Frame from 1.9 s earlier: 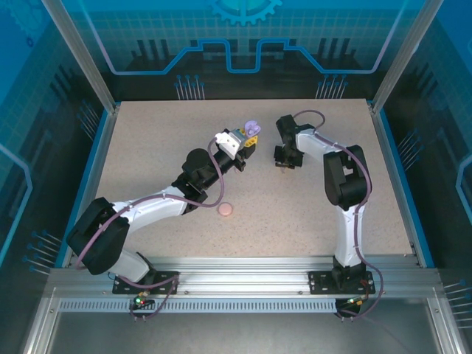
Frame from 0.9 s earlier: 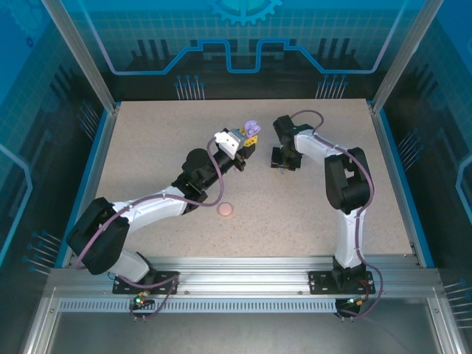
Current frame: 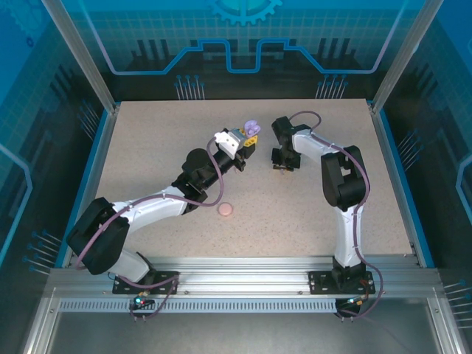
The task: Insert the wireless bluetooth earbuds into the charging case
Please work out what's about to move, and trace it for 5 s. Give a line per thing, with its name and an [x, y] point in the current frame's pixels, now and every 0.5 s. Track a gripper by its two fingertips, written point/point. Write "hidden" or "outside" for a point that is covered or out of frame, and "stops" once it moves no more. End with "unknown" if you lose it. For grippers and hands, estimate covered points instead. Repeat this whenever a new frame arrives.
purple earbud: [282, 170] [282, 170] hidden hidden hidden [265, 115] [259, 118] [258, 122] [258, 123] [259, 124] [263, 128]
robot's right gripper: [279, 168]/[284, 169] [280, 168]/[283, 169] [281, 152]/[284, 152] [292, 110]/[295, 111] [279, 98]/[282, 98] [269, 109]/[271, 109] [262, 111]/[264, 110] [260, 117]/[262, 117] [261, 117]/[263, 117] [259, 120]/[267, 120] [274, 98]/[287, 99]

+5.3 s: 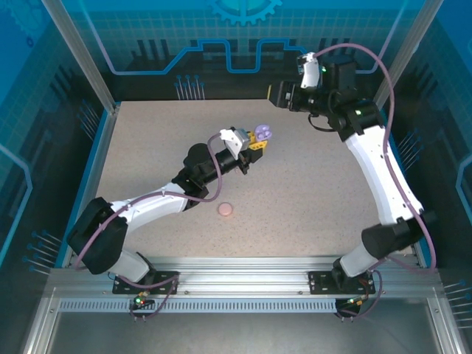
purple charging case: [263, 133] [265, 136] [268, 137] hidden hidden hidden [291, 168] hidden [291, 168] stops
robot's left gripper: [262, 137]/[265, 141] [265, 139]/[268, 144] [267, 138]/[270, 142] [278, 152]/[281, 153] [290, 165]/[294, 164] [284, 170]/[294, 169] [266, 155]/[289, 155] [218, 148]/[243, 147] [182, 151]/[203, 140] [173, 152]/[190, 138] [175, 154]/[191, 139]
robot's right gripper: [270, 92]/[282, 93] [260, 121]/[265, 121] [279, 132]/[288, 133] [301, 156]/[314, 162] [302, 163]/[315, 169] [302, 163]/[315, 169] [306, 164]/[321, 170] [277, 187]/[295, 190] [233, 194]/[253, 193] [214, 200]/[233, 197] [217, 205]/[236, 203]

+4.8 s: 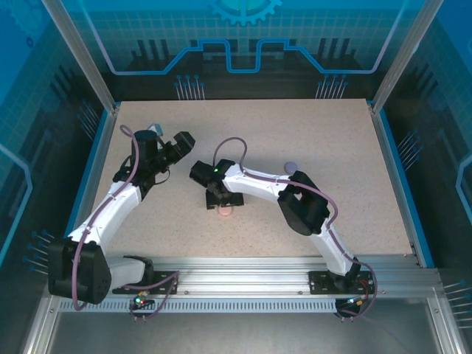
pink charging case: [225, 209] [225, 209] [225, 209] [225, 209] [225, 209] [243, 196] [254, 181] [251, 174] [243, 171] [236, 172] [234, 171]
robot's left gripper: [173, 153]/[190, 139] [175, 154]/[192, 139] [176, 154]/[192, 140] [177, 152]/[193, 138] [178, 151]/[194, 137] [179, 155]/[194, 140] [192, 166]/[207, 155] [210, 175]/[224, 169] [221, 177]/[233, 172] [226, 178]/[235, 174] [227, 176]/[233, 173]
robot's right gripper: [217, 205]/[236, 202] [217, 206]/[236, 205] [219, 208]/[235, 207] [218, 208]/[233, 207] [220, 208]/[232, 207] [236, 195]/[248, 196] [251, 177]/[262, 182] [248, 168]/[258, 175] [240, 165]/[248, 174] [231, 164]/[239, 174] [229, 164]/[236, 174]

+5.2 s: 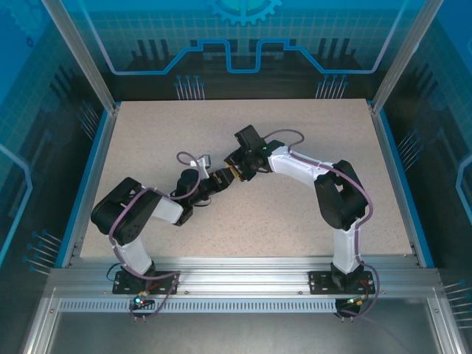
pink charging case: [233, 171] [233, 171] [232, 168] [240, 167] [250, 173] [251, 173] [251, 173] [252, 172] [252, 172] stops
robot's left gripper: [227, 175]/[234, 172] [229, 173]/[232, 172] [230, 171]/[233, 170] [237, 170]/[240, 169] [247, 175]/[248, 175] [247, 176]/[249, 176] [247, 176]/[249, 176] [248, 175]/[249, 175] [248, 173]/[250, 173] stops
robot's right gripper: [228, 164]/[236, 173] [228, 164]/[236, 173] [228, 158]/[239, 172] [255, 139]/[269, 150] [262, 172]/[274, 173] [253, 173]/[264, 172] [261, 172]/[271, 172] [264, 172]/[274, 173] [257, 175]/[264, 176] [255, 173]/[261, 174] [256, 170]/[258, 171]

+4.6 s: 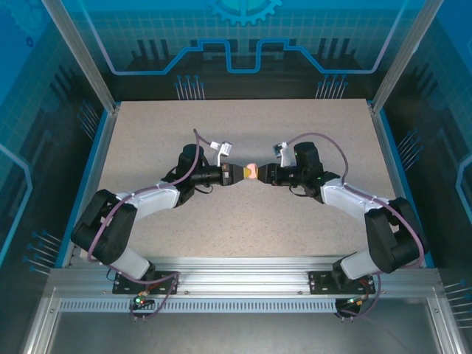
pink charging case: [251, 171] [252, 167] [254, 165] [262, 159] [266, 159] [266, 156] [263, 154] [259, 156] stops
robot's left gripper: [248, 173]/[249, 173] [249, 169]/[250, 169] [249, 167]/[250, 167] [243, 165]/[255, 167] [226, 148]/[244, 152] [236, 148]/[252, 154] [250, 157]/[258, 162] [252, 161]/[257, 164] stops
robot's right gripper: [255, 173]/[260, 174] [256, 169]/[258, 170] [258, 168]/[258, 168] [267, 162]/[267, 162] [273, 159]/[273, 159] [273, 155]/[273, 154] [267, 153]/[267, 153] [263, 155]/[263, 155] stops

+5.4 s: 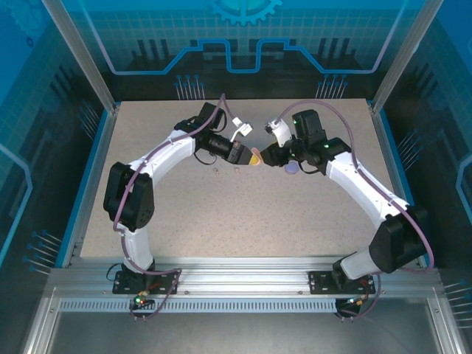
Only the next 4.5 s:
pink charging case: [255, 156] [238, 149] [221, 142] [208, 132] [203, 128] stops
robot's left gripper: [254, 161]/[255, 162] [239, 160]/[241, 161] [221, 147]/[225, 149] [210, 134]/[214, 136] [205, 130]/[209, 134] stops
robot's right gripper: [261, 154]/[268, 149] [276, 147]/[286, 144] [265, 165]/[276, 165] [243, 164]/[256, 165] [237, 164]/[250, 165] [234, 165]/[246, 165] [231, 168]/[241, 167] stops

